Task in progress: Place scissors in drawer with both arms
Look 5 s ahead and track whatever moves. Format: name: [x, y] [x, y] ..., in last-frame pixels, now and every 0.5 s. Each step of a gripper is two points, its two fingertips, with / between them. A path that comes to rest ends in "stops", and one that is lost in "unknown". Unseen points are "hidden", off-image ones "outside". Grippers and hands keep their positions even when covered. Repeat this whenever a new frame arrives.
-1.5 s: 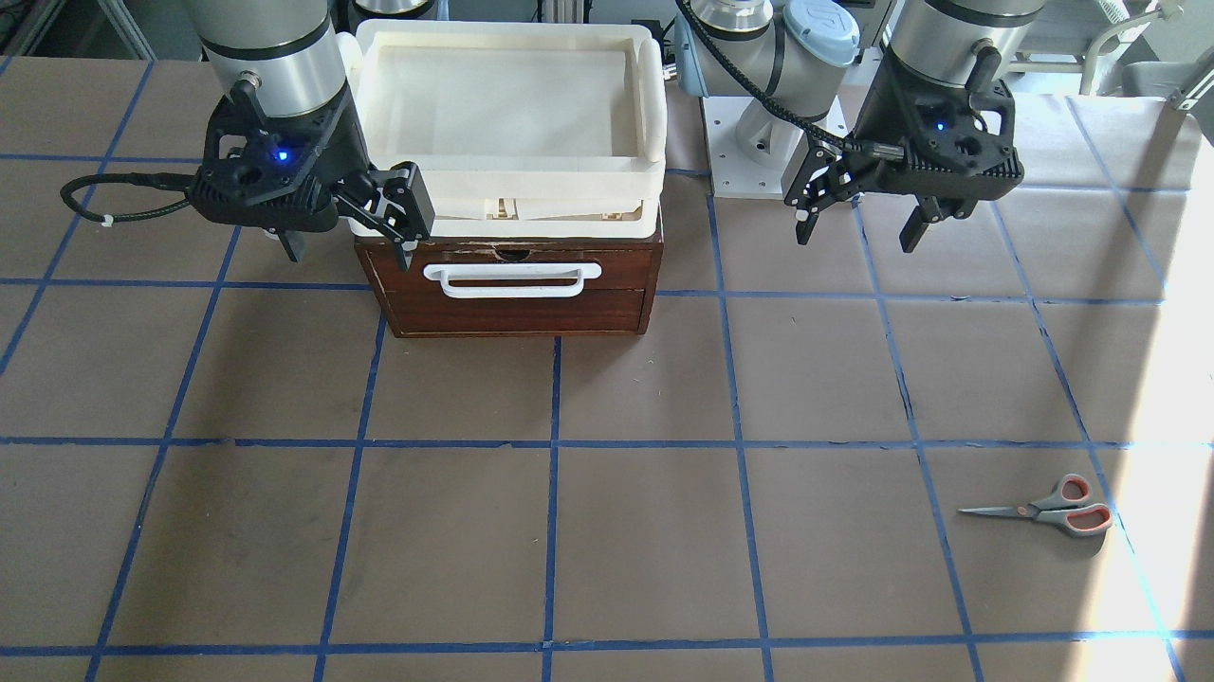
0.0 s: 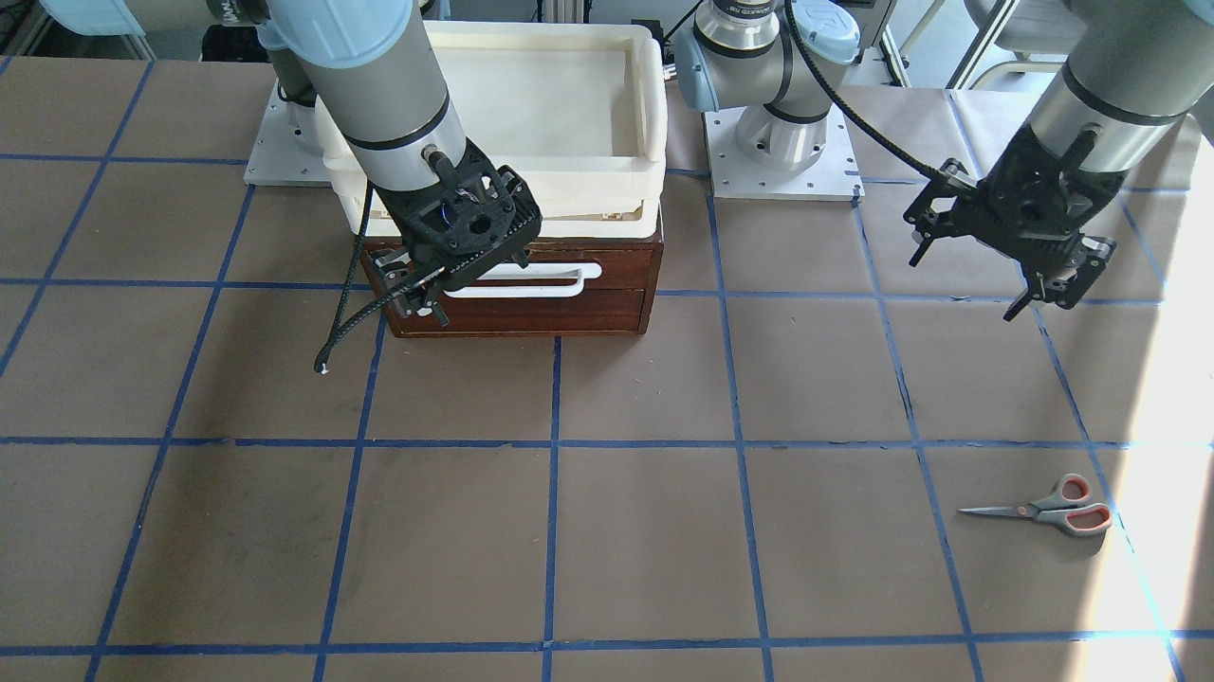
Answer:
wooden drawer with white handle: [514, 239] [514, 239] [514, 239] [514, 239] [514, 239] [514, 239] [514, 239] [514, 239] [514, 243] [514, 252] [514, 268]
robot's left gripper: [1000, 313]/[915, 264] [1045, 368]/[982, 304] [1081, 438]/[1038, 367] [1084, 484]/[1054, 414] [1067, 516]/[1043, 450] [1059, 532]/[1037, 468] [1046, 534]/[1026, 474] [1039, 527]/[1028, 484] [1040, 520]/[1033, 494] stops
robot's right gripper: [519, 262]/[445, 312] [508, 274]/[466, 346] [501, 284]/[484, 360] [509, 282]/[506, 357] [510, 275]/[508, 348] [510, 276]/[508, 347] [510, 280]/[509, 345] [509, 287]/[508, 344] [508, 296]/[508, 342] [510, 309]/[511, 352] [513, 341]/[514, 383]

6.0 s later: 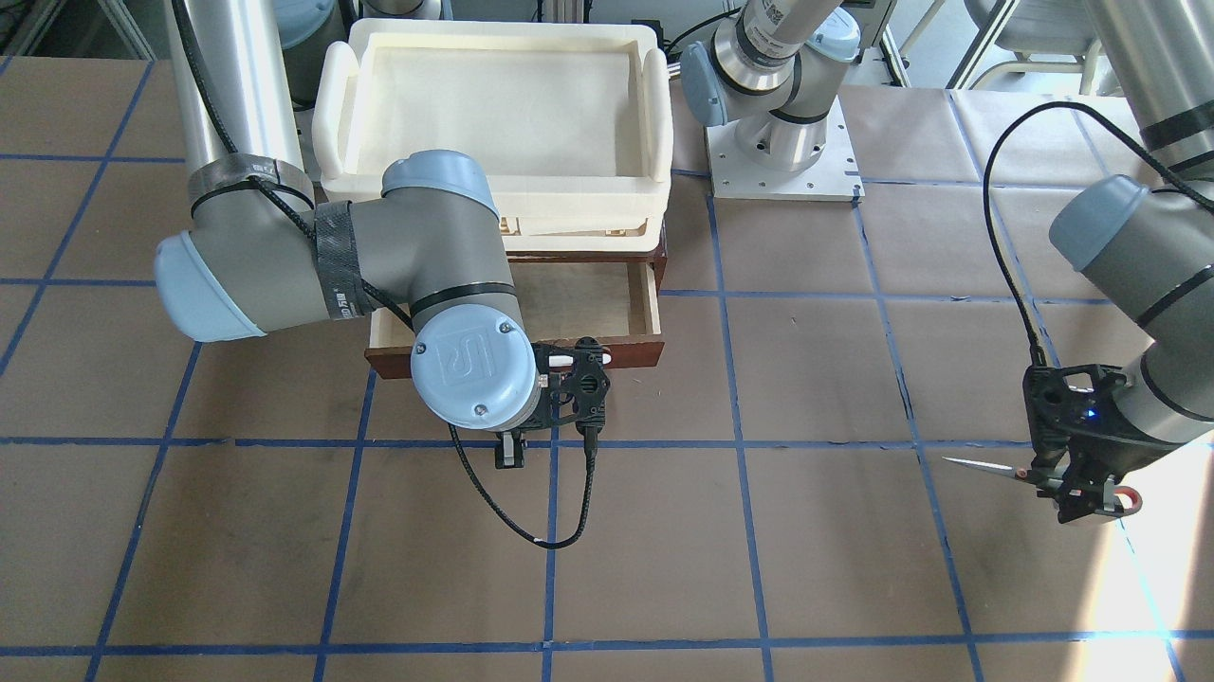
scissors with orange-grey handles: [1057, 479] [1043, 477] [1029, 474] [1012, 468] [979, 458] [884, 419] [783, 378] [650, 323] [582, 295] [576, 300] [571, 313]
wooden drawer with white handle: [514, 301] [514, 313] [514, 325] stops
robot's left gripper: [1038, 498]/[1033, 469] [1035, 498]/[1030, 469] [1014, 493]/[1010, 463] [998, 487]/[995, 458] [961, 477]/[958, 447] [905, 450]/[902, 419] [771, 398]/[770, 367] [631, 342]/[632, 313] [572, 316]/[573, 289] [562, 315]/[563, 287] [557, 323]/[558, 296]
robot's right gripper: [515, 378]/[516, 419] [515, 397]/[517, 438] [516, 414]/[517, 456] [515, 421]/[516, 464] [514, 402]/[508, 471] [464, 346]/[433, 430] [389, 253]/[316, 318] [310, 213]/[205, 239] [301, 224]/[194, 221] [338, 217]/[232, 216] [345, 217]/[239, 217]

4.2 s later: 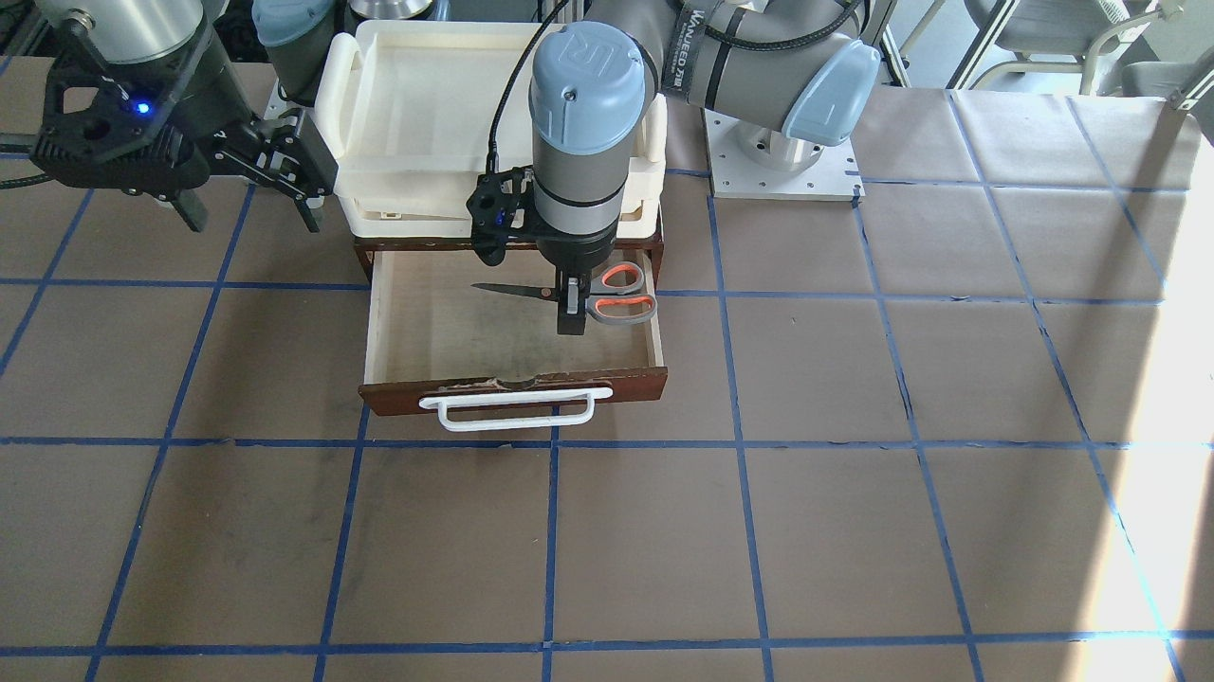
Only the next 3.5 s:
scissors with orange-grey handles: [579, 294] [574, 306] [569, 319] [565, 328] stops
robot's left gripper: [569, 314]/[570, 287] [559, 319]/[561, 292] [553, 324]/[555, 296] [553, 331]/[552, 271] [577, 310]/[542, 252] [692, 299]/[609, 254] [846, 298]/[750, 277] [899, 277]/[805, 269]
robot's right gripper: [318, 224]/[210, 222] [344, 216]/[238, 216] [347, 218]/[241, 218] [348, 220]/[242, 221] [346, 221]/[240, 221] [344, 229]/[237, 230] stops

